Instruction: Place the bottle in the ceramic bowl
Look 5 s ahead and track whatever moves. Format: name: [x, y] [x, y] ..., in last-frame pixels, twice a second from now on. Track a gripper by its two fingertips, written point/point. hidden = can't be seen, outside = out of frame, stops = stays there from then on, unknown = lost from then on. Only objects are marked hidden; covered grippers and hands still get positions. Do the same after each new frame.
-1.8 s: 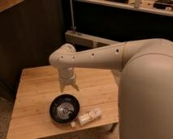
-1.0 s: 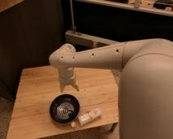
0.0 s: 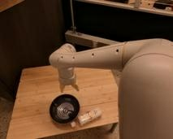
robot's right gripper: [61, 91]/[78, 89] [61, 91]/[78, 89] [66, 88]/[82, 90] [69, 87]/[85, 91] [69, 87]/[85, 91] [69, 90]/[86, 90] [75, 97]/[88, 88] [80, 100]/[89, 89] [79, 100]/[88, 88] [81, 102]/[82, 86] [82, 102]/[80, 86]

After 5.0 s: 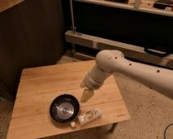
robot's right gripper: [82, 102]/[80, 86] [82, 103]/[80, 86] [90, 112]/[86, 94] [90, 114]/[85, 97] [90, 122]/[84, 105] [89, 127]/[84, 109] [86, 125]/[82, 108] [85, 125]/[81, 108] [85, 125]/[82, 108] [84, 125]/[81, 108] [83, 125]/[80, 109]

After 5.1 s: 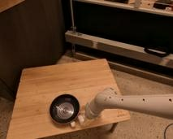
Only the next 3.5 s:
clear plastic bottle with white cap: [88, 117] [87, 116] [85, 110] [82, 101] [77, 93] [64, 92] [56, 96] [54, 99]
black ceramic bowl: [65, 109] [64, 107] [63, 107] stops
robot's right gripper: [83, 124]/[80, 110] [81, 118]/[80, 115] [83, 110]/[83, 108] [81, 95]/[81, 94] [72, 92]/[72, 91] [56, 92]/[55, 91] [49, 97]/[48, 94] [50, 106]/[45, 92]

